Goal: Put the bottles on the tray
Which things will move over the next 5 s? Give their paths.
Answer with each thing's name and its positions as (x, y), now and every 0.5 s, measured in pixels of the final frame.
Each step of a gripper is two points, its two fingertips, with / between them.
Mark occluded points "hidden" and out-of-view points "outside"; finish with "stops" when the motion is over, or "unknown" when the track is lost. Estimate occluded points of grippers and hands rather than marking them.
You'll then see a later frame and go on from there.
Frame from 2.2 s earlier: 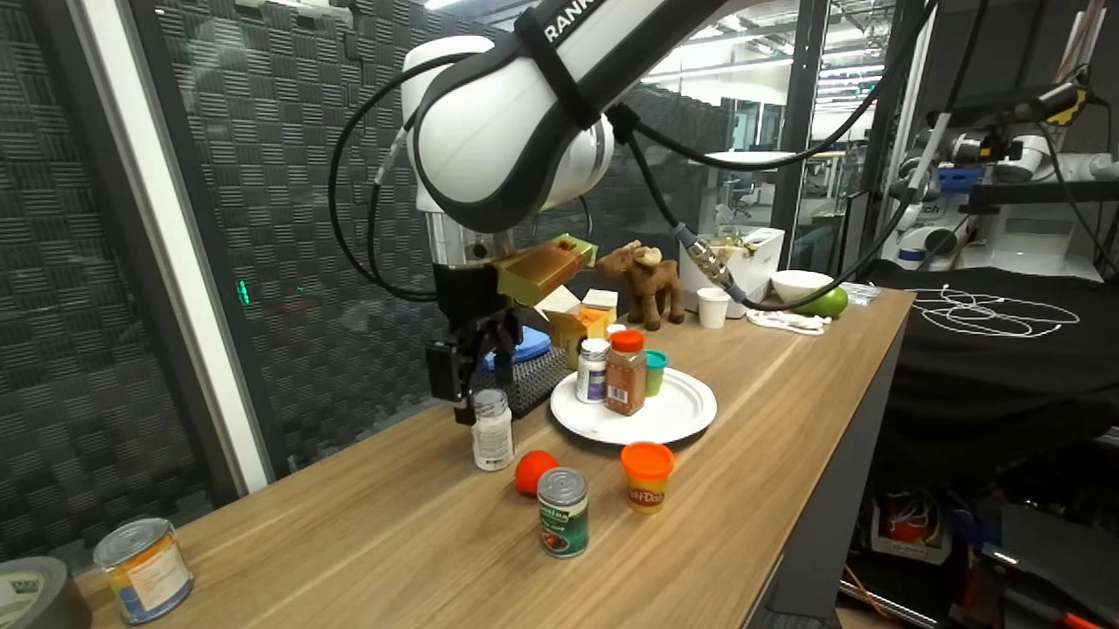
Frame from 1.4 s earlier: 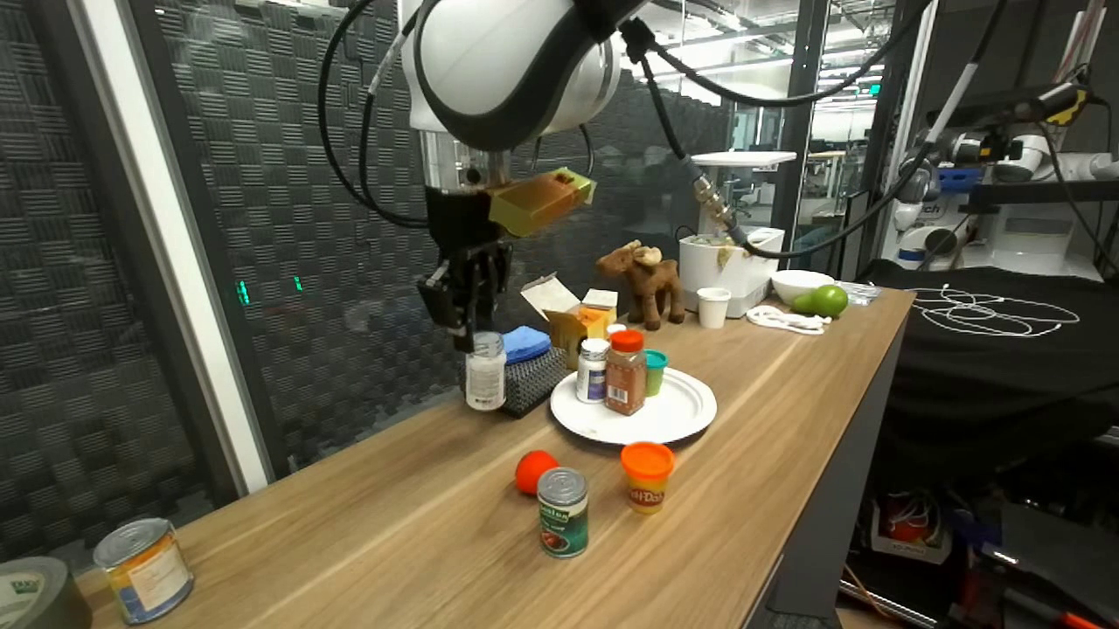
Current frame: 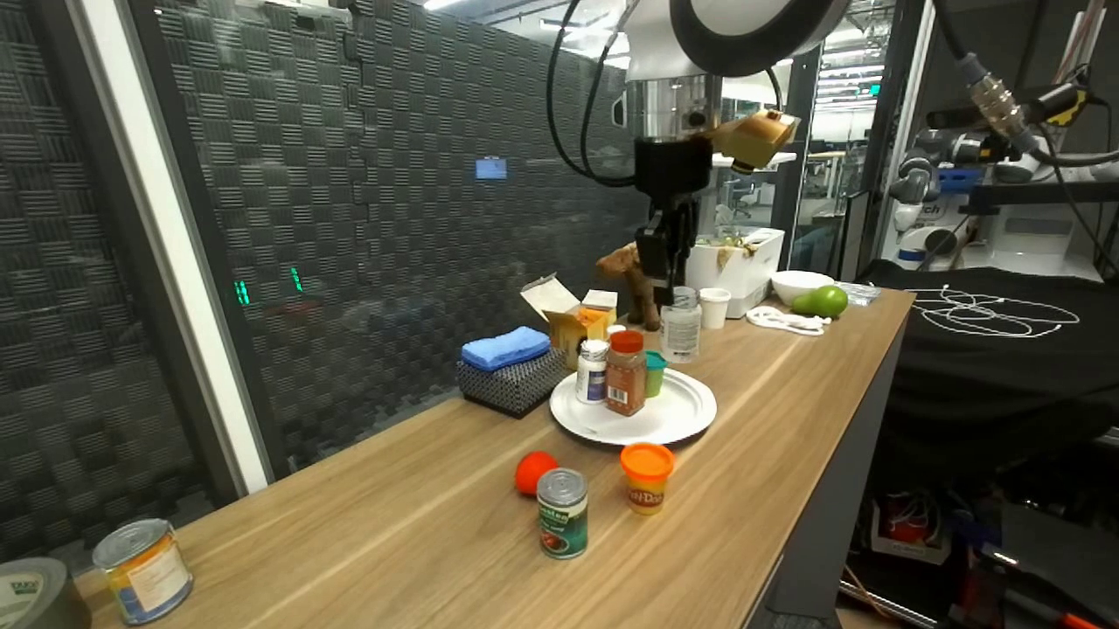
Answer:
clear bottle with white label: (680, 325) (692, 345) (685, 383) (681, 379) stops
gripper: (675, 287)/(665, 302) (687, 309)/(678, 322) (681, 347)/(671, 361) (668, 338)/(656, 350) (669, 327)/(657, 338) (672, 341)/(661, 353) (676, 325)/(654, 346) (684, 268)/(655, 289) (685, 266)/(660, 293) (691, 365)/(679, 408) (673, 431)/(669, 487)

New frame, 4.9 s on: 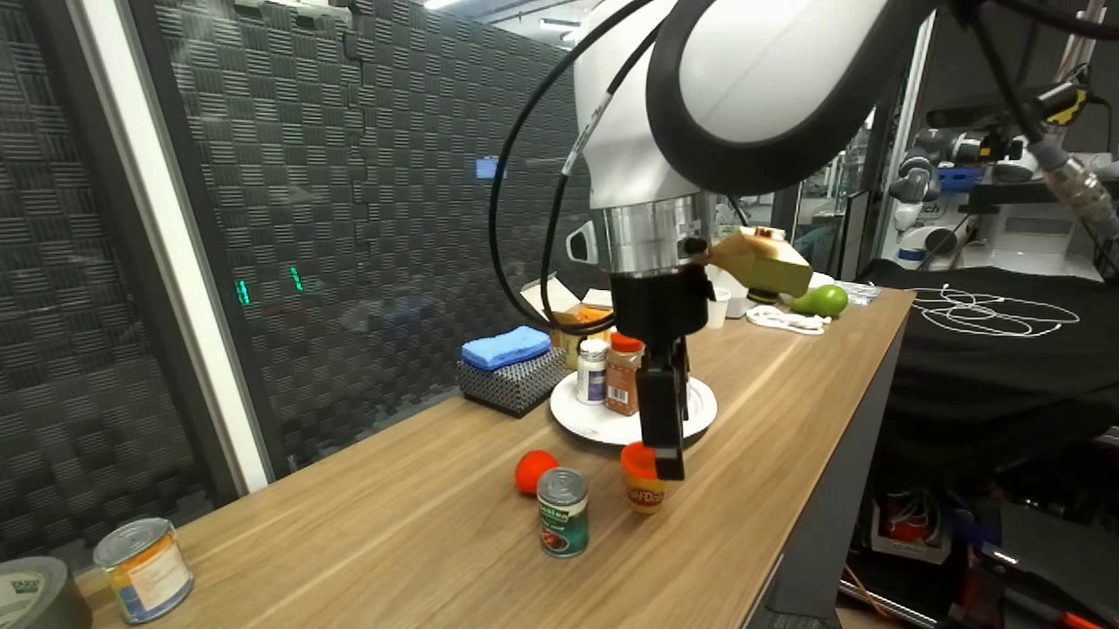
Play-Doh tub with orange lid: (647, 477) (647, 477) (646, 476) (641, 473) (639, 411) (652, 377) (661, 372) (661, 369) (661, 361) (683, 379) (692, 409)
gripper: (677, 420)/(672, 475) (659, 439)/(658, 498) (647, 437)/(650, 498) (641, 448)/(644, 483) (632, 386)/(629, 415) (656, 351)/(652, 377) (664, 349)/(659, 374) (663, 349)/(657, 374) (658, 338)/(648, 362) (691, 355)/(676, 380) (700, 386)/(682, 409)

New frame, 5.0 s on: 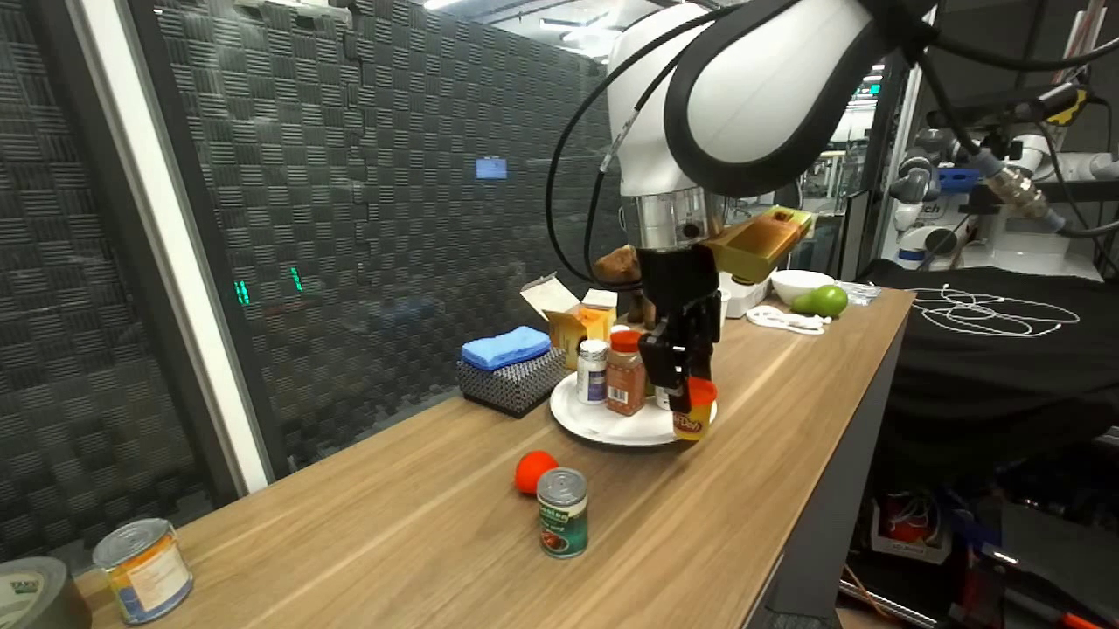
Play-Doh tub with orange lid: (692, 409) (673, 402) (664, 395) (663, 395) (663, 403) stops
gripper: (700, 386)/(682, 409) (682, 380)/(664, 401) (671, 376)/(652, 396) (674, 375)/(655, 393) (679, 368)/(650, 397) (670, 362)/(640, 393) (674, 333)/(656, 368) (638, 360)/(634, 403) (659, 381)/(673, 424) (660, 380)/(676, 422) (637, 404)/(650, 461)

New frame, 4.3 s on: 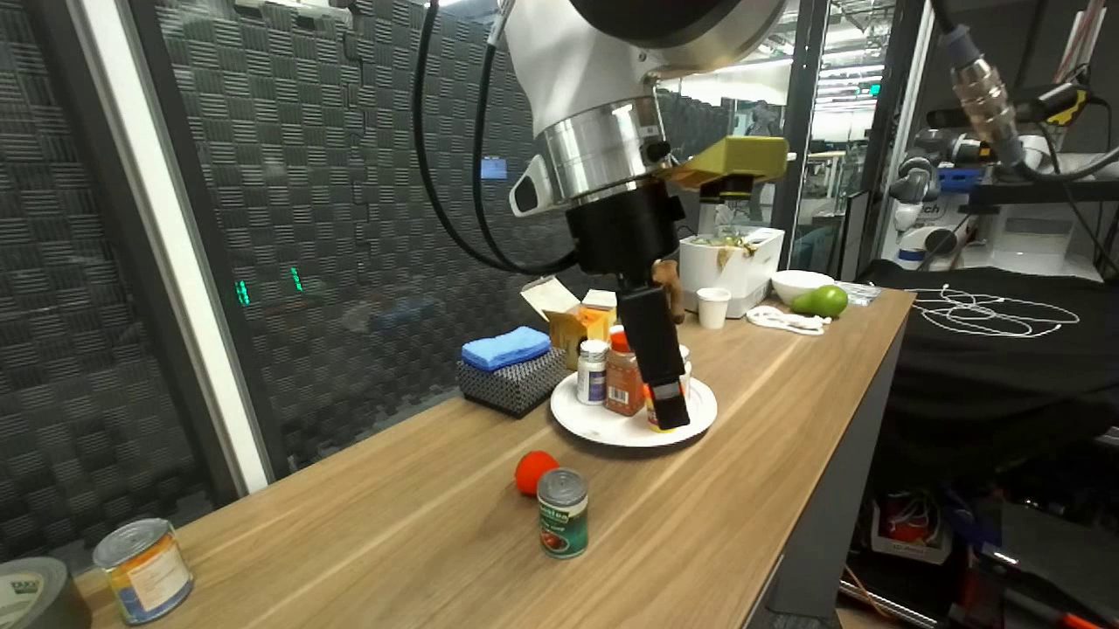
green tin can: (563, 512) (563, 512) (563, 512) (563, 512) (563, 512) (563, 512) (565, 501) (570, 480) (575, 455) (583, 404) (587, 388)
gripper: (659, 380)/(675, 422) (654, 390)/(670, 437) (620, 438)/(627, 517) (604, 437)/(596, 522) (604, 444)/(592, 525) (587, 437)/(572, 511) (574, 451)/(560, 516) (568, 467)/(559, 501) (585, 423)/(569, 452) (598, 365)/(578, 385) (601, 369)/(580, 387)

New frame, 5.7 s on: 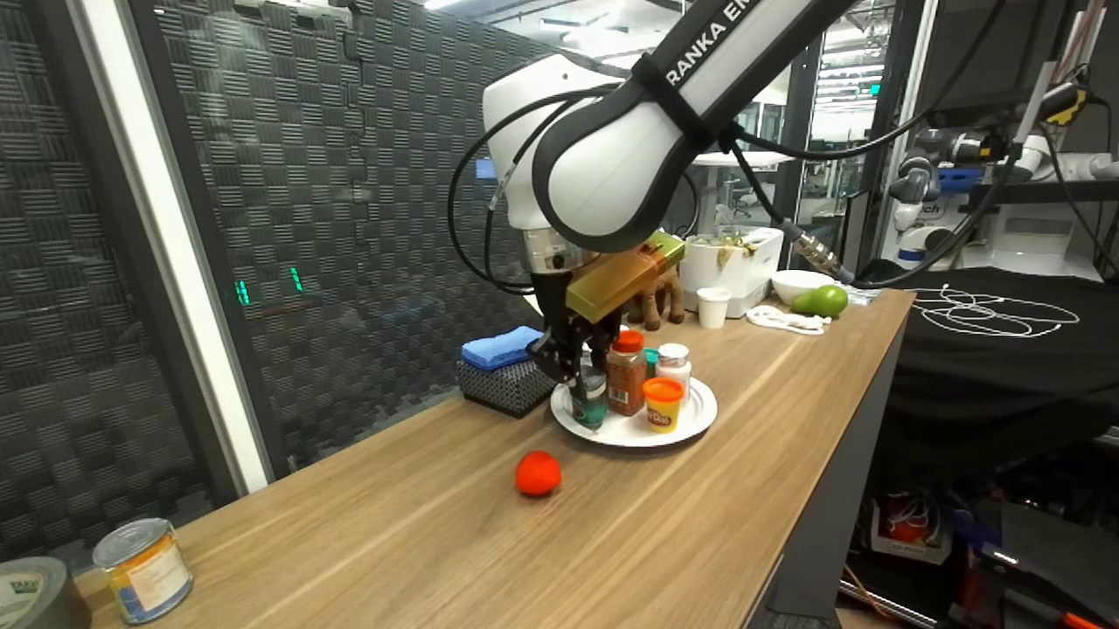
red toy tomato: (537, 474) (537, 474) (537, 474) (537, 474) (537, 474) (538, 473) (539, 472) (540, 471) (552, 467) (582, 449) (612, 415)
gripper: (601, 377)/(580, 394) (609, 370)/(570, 402) (589, 362)/(538, 402) (553, 417)/(497, 470) (556, 435)/(504, 492) (558, 437)/(511, 493) (558, 436)/(516, 490) (548, 456)/(526, 486) (557, 457)/(534, 489) (591, 433)/(565, 463) (623, 403)/(596, 427)

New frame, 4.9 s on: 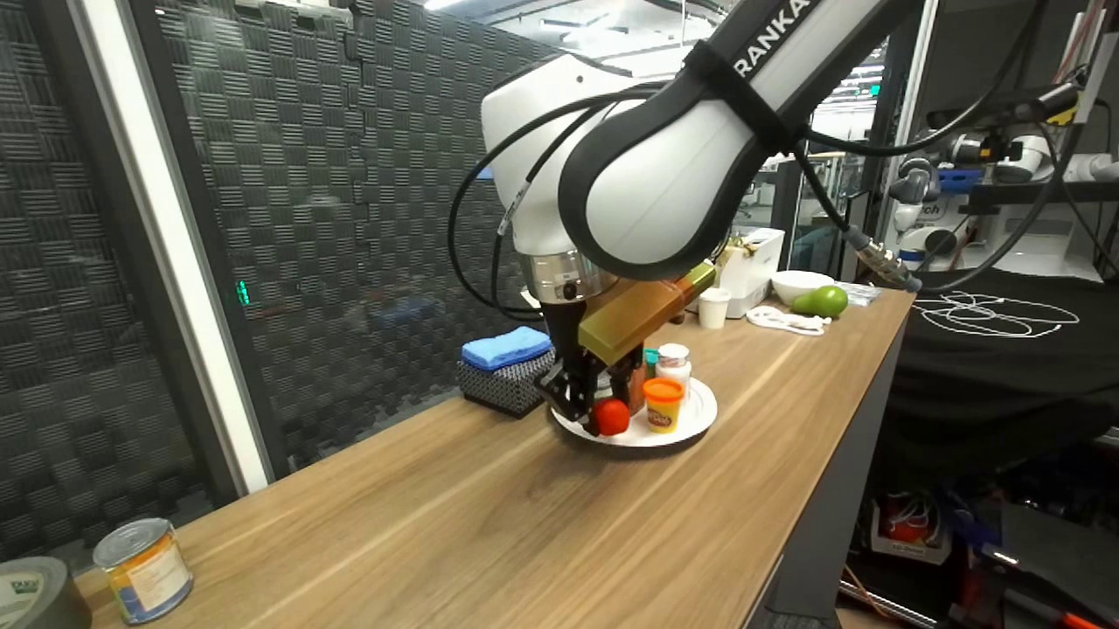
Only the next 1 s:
gripper: (620, 405)/(593, 430) (635, 396)/(603, 422) (637, 383)/(586, 427)

